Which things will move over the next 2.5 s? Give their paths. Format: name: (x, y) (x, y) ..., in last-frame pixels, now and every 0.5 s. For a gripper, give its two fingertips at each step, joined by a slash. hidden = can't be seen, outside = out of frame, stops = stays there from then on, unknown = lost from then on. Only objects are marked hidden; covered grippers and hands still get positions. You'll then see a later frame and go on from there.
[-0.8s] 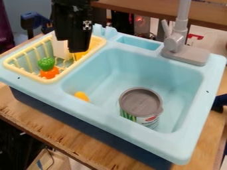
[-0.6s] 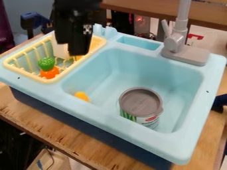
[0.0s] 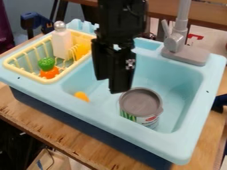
green bean can with gray lid: (140, 112) (140, 112) (140, 113) (146, 113) (159, 103) (166, 88)
black robot gripper: (103, 78)/(120, 92) (108, 91)/(128, 107) (112, 103)/(135, 120) (119, 102)/(144, 121) (128, 96)/(151, 114) (134, 75)/(155, 91)

